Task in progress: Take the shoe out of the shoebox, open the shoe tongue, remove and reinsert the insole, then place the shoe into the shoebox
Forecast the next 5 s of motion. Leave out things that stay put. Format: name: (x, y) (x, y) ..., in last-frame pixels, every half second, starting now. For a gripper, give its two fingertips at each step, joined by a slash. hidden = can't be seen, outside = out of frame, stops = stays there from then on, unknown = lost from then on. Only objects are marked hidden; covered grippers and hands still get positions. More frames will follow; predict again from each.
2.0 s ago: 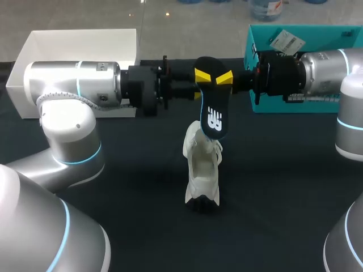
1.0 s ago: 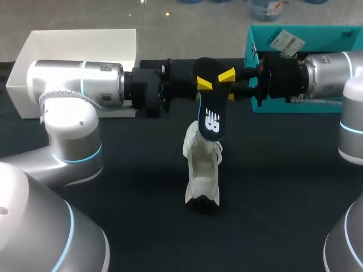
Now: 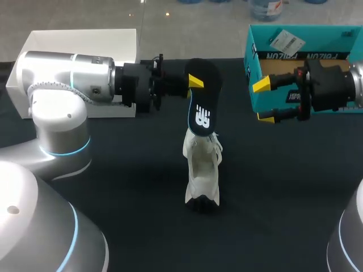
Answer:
black and blue insole: (204, 97) (204, 97) (204, 97) (204, 97) (203, 107) (200, 120) (192, 133) (194, 148) (196, 154) (198, 150) (193, 152)
robot's left gripper: (203, 86)/(202, 88) (203, 86)/(202, 88) (203, 86)/(202, 88) (203, 86)/(202, 88) (206, 91)/(206, 93) (198, 122)/(198, 124) (191, 130)/(190, 133) (191, 146)/(191, 149) (193, 151)/(192, 154) (196, 147)/(195, 150) (188, 150)/(187, 153)
robot's right gripper: (253, 91)/(258, 115) (268, 105)/(274, 128) (299, 110)/(311, 134) (318, 117)/(332, 142) stops

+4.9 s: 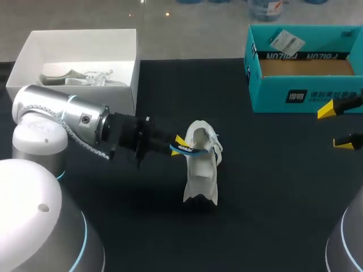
black and blue insole: (192, 150) (195, 160) (198, 150) (204, 154) (210, 160) (217, 162) (219, 159) (207, 157) (206, 162) (205, 167) (205, 166)
robot's left gripper: (189, 148)/(188, 150) (191, 158)/(191, 160) (195, 151)/(195, 153) (199, 152)/(198, 154) (207, 159)/(207, 162) (216, 160)/(216, 162) (216, 159)/(216, 162) (205, 155)/(205, 158) (203, 166)/(203, 168) (203, 165)/(203, 167) (204, 162)/(204, 164)

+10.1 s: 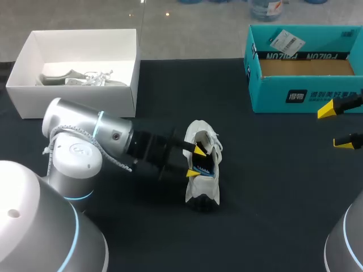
robot's left gripper: (205, 157)/(200, 173) (201, 168)/(201, 168) (202, 169)/(201, 171) (208, 148)/(195, 170) (197, 151)/(196, 152) (198, 150)/(197, 150) (202, 161)/(202, 161) (201, 168)/(200, 168) (200, 177)/(200, 177) (202, 178)/(201, 179) (198, 176)/(197, 176)

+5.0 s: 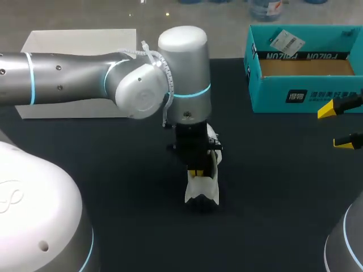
robot's left gripper: (198, 176)/(197, 176) (203, 183)/(203, 183) (208, 176)/(207, 176) (203, 183)/(203, 183) (205, 178)/(205, 178) (201, 170)/(200, 170) (204, 166)/(204, 166) (207, 155)/(200, 155) (218, 154)/(190, 156) (218, 142)/(188, 144) (210, 116)/(197, 118)

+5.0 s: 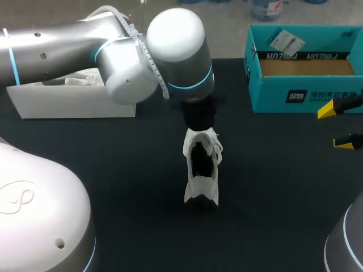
robot's left gripper: (210, 116)/(197, 118) (203, 129)/(203, 129) (197, 145)/(197, 145) (201, 151)/(200, 152) (201, 147)/(201, 147) (198, 150)/(197, 150) (195, 152)/(194, 153) (198, 157)/(199, 164) (196, 160)/(195, 187) (201, 172)/(198, 196) (204, 182)/(202, 204)

